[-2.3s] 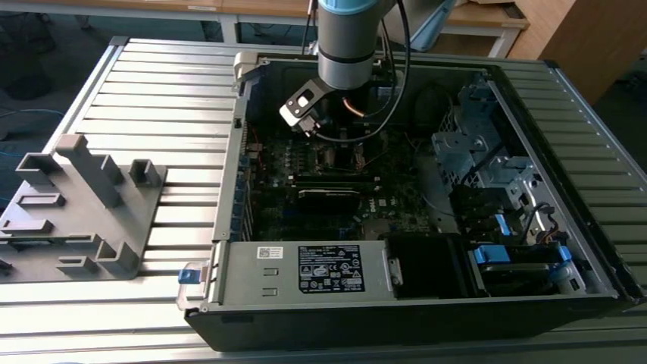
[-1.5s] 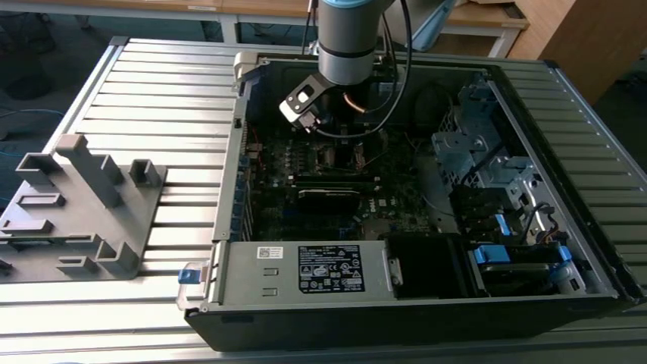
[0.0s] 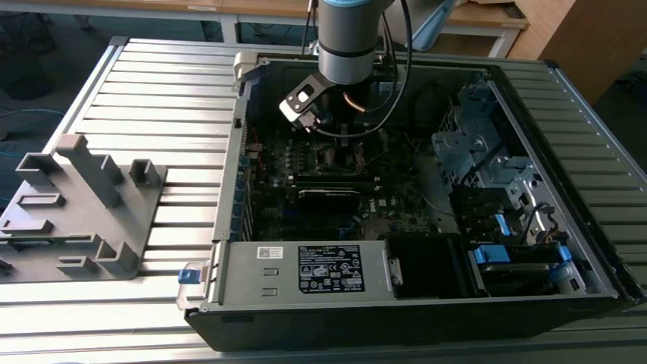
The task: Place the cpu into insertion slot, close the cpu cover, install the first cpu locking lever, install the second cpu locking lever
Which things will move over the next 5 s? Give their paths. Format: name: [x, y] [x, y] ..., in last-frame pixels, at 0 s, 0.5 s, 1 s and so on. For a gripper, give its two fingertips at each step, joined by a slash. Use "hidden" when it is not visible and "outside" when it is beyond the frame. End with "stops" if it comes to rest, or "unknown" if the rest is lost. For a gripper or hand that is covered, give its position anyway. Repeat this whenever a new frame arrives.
gripper: [340, 164]/[339, 153] [339, 159]/[339, 158] [339, 159]/[339, 158] [339, 159]/[339, 159] [339, 159]/[339, 159] [339, 159]/[339, 159] [339, 159]/[339, 159] [339, 158]/[339, 158] [340, 153]/[340, 153] stops

